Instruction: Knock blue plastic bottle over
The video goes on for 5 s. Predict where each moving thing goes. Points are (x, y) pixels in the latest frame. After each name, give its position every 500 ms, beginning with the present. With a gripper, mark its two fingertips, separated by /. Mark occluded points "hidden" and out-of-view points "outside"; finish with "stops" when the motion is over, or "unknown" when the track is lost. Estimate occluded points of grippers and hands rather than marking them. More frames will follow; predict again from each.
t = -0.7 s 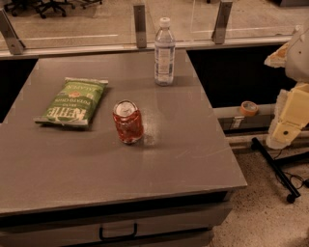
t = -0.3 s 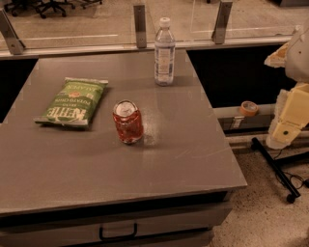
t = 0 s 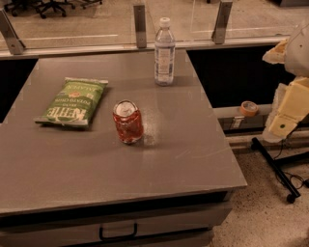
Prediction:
clear plastic bottle with blue label: (165, 55) (165, 55) (165, 55) (165, 55) (165, 55) (165, 55) (165, 55) (165, 55) (157, 56) (147, 56) (144, 55)
robot gripper: (270, 138)/(264, 58) (248, 117)/(243, 49) (221, 98)/(225, 41) (201, 86)/(215, 38) (196, 86)/(211, 41) (188, 85)/(203, 44) (176, 82)/(193, 44) (164, 76)/(182, 44) (154, 68)/(167, 46) (145, 63)/(154, 47) (142, 62)/(147, 45)

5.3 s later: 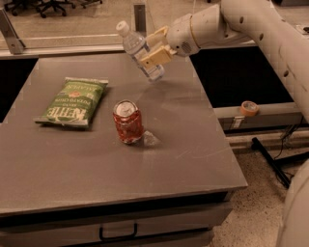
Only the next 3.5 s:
clear plastic bottle with blue label: (142, 54) (151, 63) (160, 73) (160, 80) (158, 87) (158, 94) (157, 97) (156, 97)
robot gripper: (141, 61)/(143, 43) (152, 70)/(150, 52) (161, 79)/(155, 63) (162, 87)/(154, 69) (164, 91)/(152, 68) (168, 92)/(154, 58) (172, 89)/(164, 42) (190, 65)/(197, 14)

